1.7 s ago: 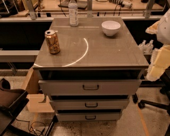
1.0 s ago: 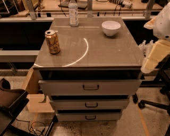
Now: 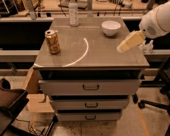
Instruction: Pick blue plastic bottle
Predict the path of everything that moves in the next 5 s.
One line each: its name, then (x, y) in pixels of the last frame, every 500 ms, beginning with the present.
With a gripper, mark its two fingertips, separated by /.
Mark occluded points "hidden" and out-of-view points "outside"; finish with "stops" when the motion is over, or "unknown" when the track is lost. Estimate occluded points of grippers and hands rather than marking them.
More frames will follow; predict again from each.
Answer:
robot gripper: (119, 50)/(121, 45) (106, 37)/(111, 32) (98, 29)/(103, 25) (93, 25)/(97, 21) (89, 21)/(94, 17) (86, 16)/(90, 13) (82, 13)/(86, 11) (80, 11)/(84, 8) (78, 10)/(82, 7) (74, 10)/(79, 7) (69, 10)/(75, 7)

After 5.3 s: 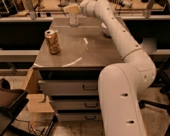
robot gripper: (65, 9)/(71, 6) (64, 10)/(72, 7) (63, 11)/(72, 8) (63, 11)/(72, 7) (64, 12)/(74, 7) (64, 12)/(75, 7) (63, 11)/(74, 7) (62, 11)/(74, 7) (62, 12)/(74, 8) (61, 13)/(73, 8) (62, 13)/(74, 9)

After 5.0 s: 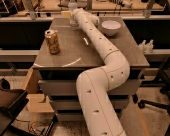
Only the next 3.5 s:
clear plastic bottle: (73, 13) (72, 13) (71, 13) (71, 13) (75, 11) (80, 8) (87, 5) (96, 2)
robot gripper: (62, 13)/(74, 9) (66, 12)/(73, 10) (66, 12)/(72, 10) (66, 12)/(72, 10) (69, 10)/(75, 8) (74, 8)/(80, 6) (82, 4)/(87, 2) (90, 1)/(95, 1)

